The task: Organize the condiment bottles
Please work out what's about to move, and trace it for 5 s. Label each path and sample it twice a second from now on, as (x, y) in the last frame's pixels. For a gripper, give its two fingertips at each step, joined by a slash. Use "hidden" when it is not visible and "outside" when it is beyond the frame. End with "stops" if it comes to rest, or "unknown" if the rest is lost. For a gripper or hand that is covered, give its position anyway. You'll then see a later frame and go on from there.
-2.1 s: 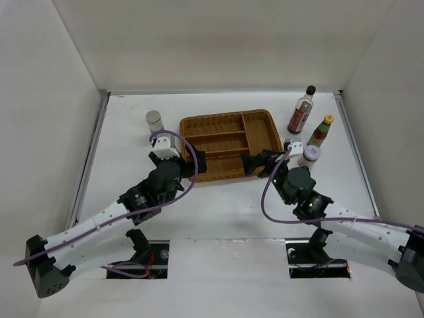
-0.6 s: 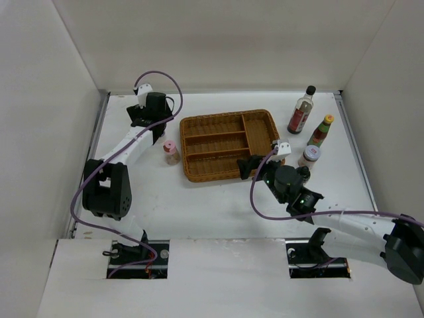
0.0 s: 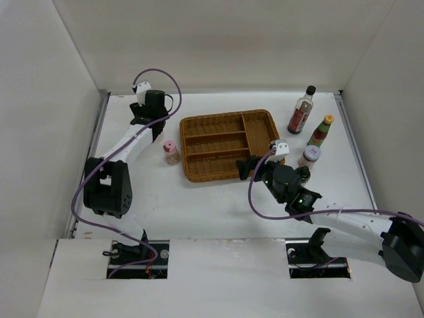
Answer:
pink-cap spice jar: (172, 152) (172, 152) (172, 152) (172, 152) (172, 152) hidden hidden hidden hidden (235, 121) hidden
robot's left gripper: (146, 119)/(159, 114) (179, 103)/(193, 100) (188, 117)/(202, 116) (183, 120)/(206, 116) (159, 141)/(182, 134) (160, 150)/(177, 144) (164, 145)/(175, 141) (216, 109)/(228, 107) (227, 112)/(237, 112) (224, 117)/(244, 117) (213, 110)/(238, 109)
robot's right gripper: (237, 160)/(256, 157) (239, 158)/(259, 155) (239, 158)/(258, 156) (239, 158)/(259, 156) (239, 158)/(259, 155) (239, 159)/(257, 156) (248, 173)/(258, 161) (257, 169)/(267, 159) (274, 157)/(287, 152) (282, 151)/(291, 150) (291, 143)/(292, 143)

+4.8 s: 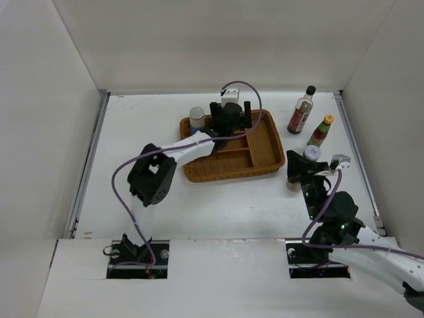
tall glass bottle with red label: (301, 111) (301, 111) (301, 111) (301, 111) (301, 111) (302, 110) (274, 104) (229, 129) (204, 121) (201, 128) (201, 130)
robot's left gripper: (225, 116)/(247, 116) (186, 142)/(210, 139) (167, 170)/(187, 165) (164, 171)/(183, 164) (162, 170)/(181, 163) (161, 170)/(180, 163) (159, 170)/(177, 161) (155, 170)/(172, 160) stops
robot's right gripper: (288, 150)/(289, 150) (290, 124)/(300, 125) (306, 94)/(329, 104) (301, 88)/(323, 96) (301, 88)/(315, 93) (307, 91)/(315, 94) (271, 75)/(281, 76) (207, 110)/(216, 108) (199, 93)/(208, 91) (192, 101)/(201, 99) (192, 99)/(201, 98)

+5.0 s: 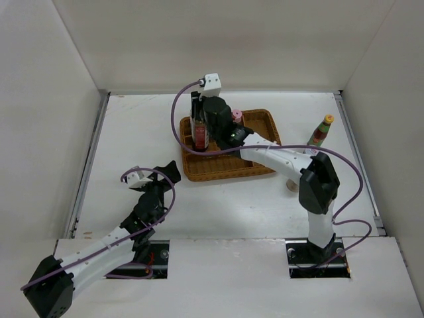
yellow-cap sauce bottle with green label: (320, 133) (320, 133) (320, 133) (320, 133) hidden (320, 133) (320, 133) (289, 121) (251, 122) (238, 130) (235, 133)
robot's right gripper: (192, 99)/(201, 98) (194, 101)/(203, 99) (192, 114)/(203, 112) (194, 112)/(216, 107) (315, 101)/(338, 112) (322, 117)/(342, 128) (325, 117)/(333, 120) (301, 96)/(311, 99) (243, 105)/(252, 105) (237, 110)/(246, 111) (227, 116)/(244, 116)

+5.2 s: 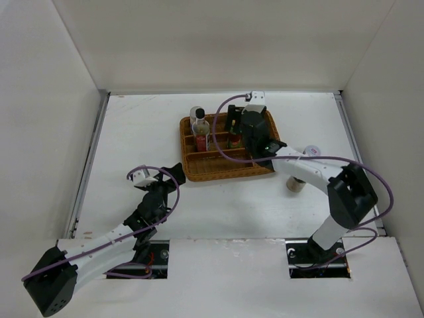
black-cap shaker jar: (298, 180) (298, 180) (298, 180) (285, 175) (224, 157) (200, 160) (196, 162) stops
robot's right gripper: (228, 114)/(247, 114) (288, 136)/(311, 146) (292, 167)/(314, 177) (294, 164)/(309, 171) (217, 149)/(233, 148) (197, 153)/(212, 150) (192, 156)/(214, 151) (301, 136)/(321, 148) (300, 151)/(320, 160) (296, 143)/(312, 149) (233, 146)/(249, 145)

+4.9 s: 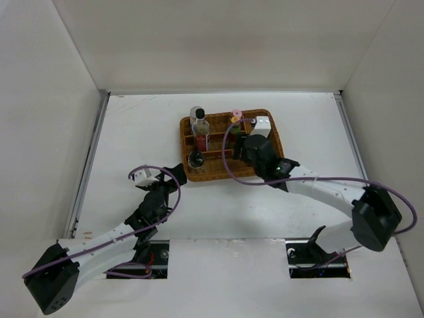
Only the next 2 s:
robot's left gripper: (163, 172)/(181, 163) (163, 173)/(181, 164) (160, 173)/(179, 164) (151, 178)/(171, 167) (156, 178)/(176, 168)
robot's right gripper: (236, 145)/(252, 144) (230, 155)/(245, 153) (231, 143)/(253, 142) (295, 144)/(313, 156) (296, 144)/(312, 158)

